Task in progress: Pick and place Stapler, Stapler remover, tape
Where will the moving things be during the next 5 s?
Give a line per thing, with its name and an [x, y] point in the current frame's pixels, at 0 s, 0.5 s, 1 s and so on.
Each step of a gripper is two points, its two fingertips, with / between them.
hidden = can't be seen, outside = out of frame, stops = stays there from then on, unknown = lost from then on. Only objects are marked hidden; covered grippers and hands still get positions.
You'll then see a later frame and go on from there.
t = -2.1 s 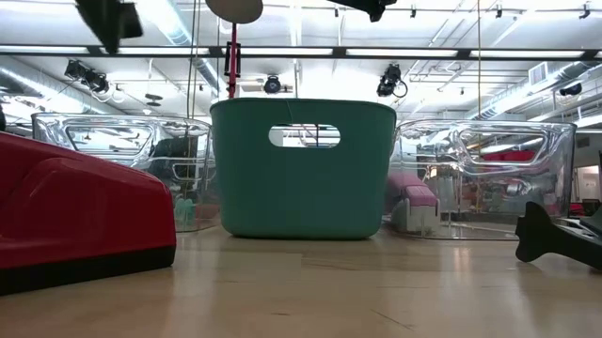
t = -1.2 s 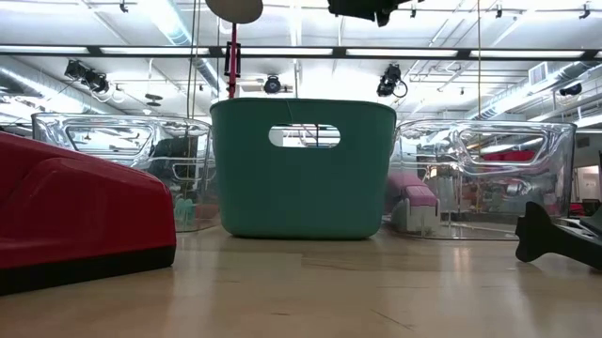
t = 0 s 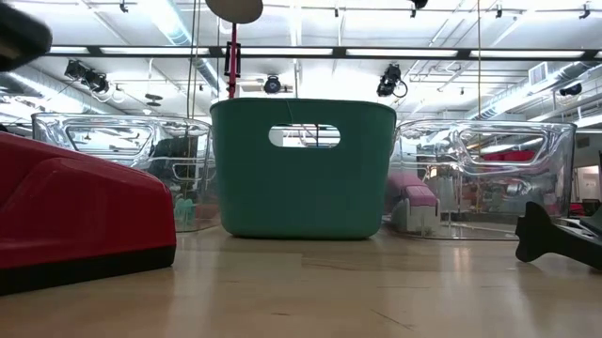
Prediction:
green tape roll: hidden hidden hidden hidden hidden [28, 111] [56, 69] [149, 43] [251, 58] [285, 72] [295, 106]
robot's left gripper: outside outside outside outside outside outside outside [135, 44]/[111, 36] [259, 56]/[255, 50] [287, 63]/[286, 56] [300, 116]/[300, 110]
robot's right gripper: outside outside outside outside outside outside outside outside outside outside outside/[388, 4]

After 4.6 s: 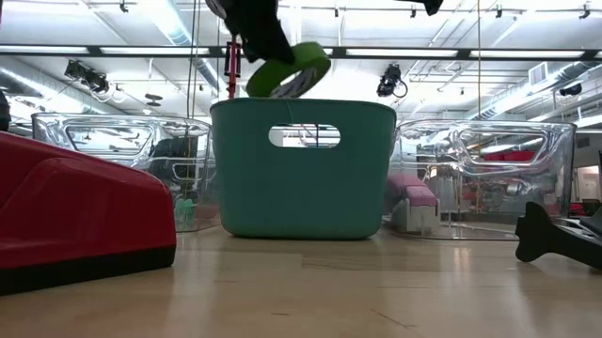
green tape roll: [289, 75] [297, 114] [305, 153] hidden hidden hidden hidden hidden hidden hidden hidden
robot's left gripper: [291, 69]/[290, 62] [303, 127]/[302, 122] [303, 164]/[303, 162] [305, 165]/[304, 158] [336, 97]/[343, 83] [316, 77]/[322, 67] [322, 36]/[330, 23] [314, 43]/[323, 31] [293, 64]/[303, 53] [261, 25]/[271, 14] [253, 30]/[263, 19]
robot's right gripper: outside [391, 0]/[389, 6] [393, 4]/[391, 10] [393, 5]/[392, 11] [394, 6]/[392, 12] [401, 39]/[402, 44] [400, 72]/[401, 75] [394, 114]/[395, 118] [398, 144]/[398, 148] [399, 181]/[399, 182] [401, 203]/[400, 203]

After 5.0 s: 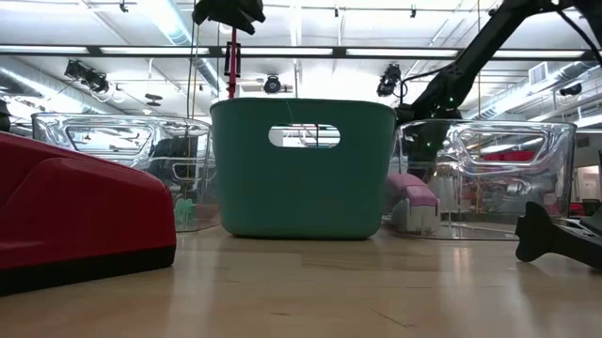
robot's left gripper: [253, 30]/[263, 19] [253, 30]/[262, 20] [253, 31]/[262, 20] [251, 32]/[261, 22] [251, 32]/[261, 22] [251, 32]/[261, 22] [264, 17]/[273, 4] [273, 2]/outside outside outside outside
robot's right gripper: [401, 203]/[400, 203] [396, 205]/[395, 205] [396, 211]/[395, 211] [396, 212]/[395, 212] [395, 212]/[395, 212] [390, 187]/[390, 187] [374, 123]/[374, 123] [366, 33]/[366, 33] outside outside outside

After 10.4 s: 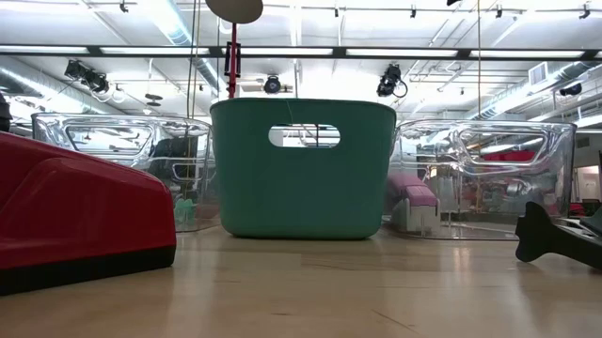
light purple staple remover: hidden hidden hidden hidden hidden hidden [211, 9] [192, 51] [167, 115] [159, 156] hidden
robot's left gripper: outside outside outside outside outside outside [211, 6]/[211, 6] [198, 49]/[198, 49] [180, 106]/[180, 106] [172, 140]/[172, 140] [155, 182]/[155, 182]

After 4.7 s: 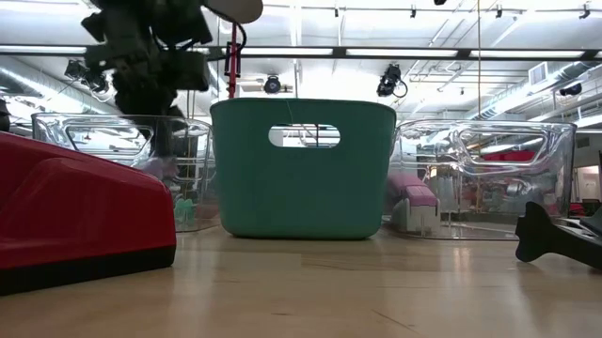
robot's left gripper: [168, 158]/[168, 158] [145, 192]/[145, 192] [149, 192]/[147, 191] [166, 178]/[161, 171] [194, 96]/[189, 81] [124, 26]/outside outside outside outside outside outside

